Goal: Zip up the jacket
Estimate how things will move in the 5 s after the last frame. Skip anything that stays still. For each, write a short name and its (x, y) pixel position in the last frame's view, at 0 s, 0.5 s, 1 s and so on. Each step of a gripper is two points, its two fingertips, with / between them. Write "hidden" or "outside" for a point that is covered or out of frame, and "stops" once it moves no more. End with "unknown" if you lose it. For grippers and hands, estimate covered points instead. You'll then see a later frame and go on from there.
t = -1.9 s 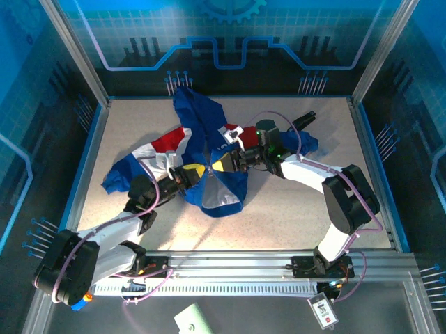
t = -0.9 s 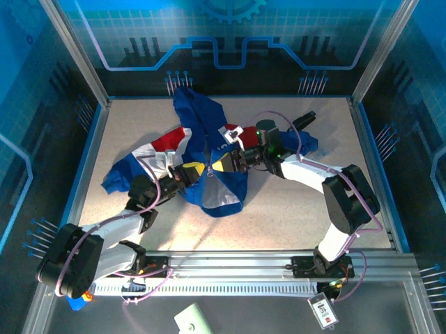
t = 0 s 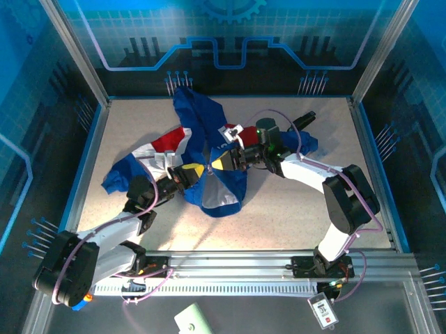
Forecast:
robot's left gripper: (202, 166)/(202, 166) (201, 164)/(201, 164) (201, 164)/(202, 164) (201, 164)/(201, 164) (201, 166)/(201, 166) (202, 168)/(202, 168) (201, 174)/(201, 174) (203, 182)/(203, 182) (207, 190)/(207, 190) (207, 191)/(209, 192) (192, 184)/(197, 185)
robot's right gripper: (214, 165)/(214, 165) (213, 166)/(213, 166) (212, 165)/(212, 165) (213, 166)/(213, 166) (212, 165)/(212, 165) (211, 165)/(211, 165) (210, 169)/(210, 169) (213, 175)/(213, 175) (215, 182)/(215, 182) stops

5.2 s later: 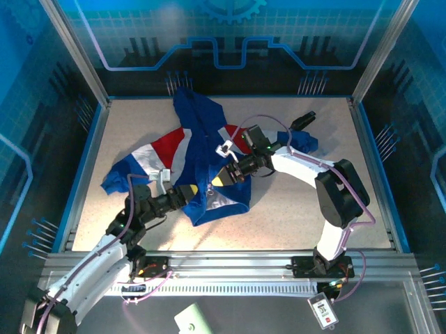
robot's left gripper: (192, 190)/(197, 188) (201, 189)/(204, 187) (206, 186)/(206, 186) (206, 187)/(206, 187) (208, 191)/(208, 191) (209, 185)/(209, 185) (208, 181)/(208, 181) (208, 182)/(208, 182) (207, 181)/(207, 181) (206, 183)/(206, 183) (207, 186)/(207, 186)
robot's right gripper: (214, 183)/(214, 183) (213, 182)/(213, 182) (213, 182)/(213, 182) (213, 182)/(213, 182) (216, 185)/(216, 184) (223, 186)/(228, 180) (218, 193)/(223, 188) (210, 195)/(215, 189) (211, 190)/(212, 189) stops

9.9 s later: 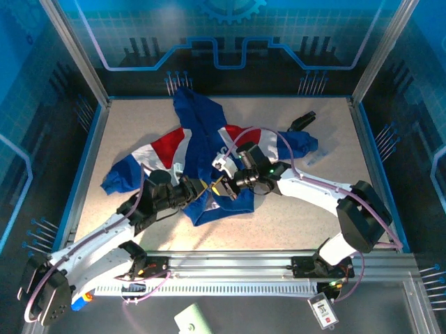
robot's left gripper: (206, 186)/(206, 186) (206, 193)/(206, 193) (205, 197)/(205, 197) (202, 200)/(202, 200) (199, 202)/(200, 202) (198, 203)/(198, 203) (197, 205)/(197, 205) (196, 207)/(196, 207) stops
robot's right gripper: (214, 188)/(214, 188) (215, 191)/(215, 191) (215, 190)/(215, 189) (213, 183)/(214, 182) (211, 174)/(211, 174) (207, 167)/(207, 167) (206, 159)/(207, 158) (206, 149)/(207, 149) (206, 144)/(206, 143) (207, 134)/(207, 133) (209, 128)/(209, 128)

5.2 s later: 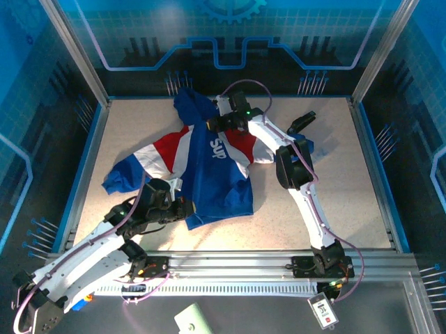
robot's left gripper: (194, 208)/(194, 208) (198, 208)/(198, 208) (201, 211)/(201, 211) (204, 208)/(204, 208) (187, 199)/(195, 197) (168, 172)/(182, 170) (150, 157)/(173, 156) (141, 164)/(165, 163) (144, 161)/(166, 159) (145, 156)/(167, 155) (147, 155)/(169, 155)
robot's right gripper: (209, 126)/(209, 125) (207, 121)/(208, 121) (214, 124)/(215, 124) (216, 117)/(219, 117) (222, 113)/(232, 110) (241, 134)/(253, 129) (270, 156)/(287, 150) (290, 165)/(314, 162) (293, 159)/(318, 158) (291, 152)/(315, 151) (291, 154)/(315, 153)

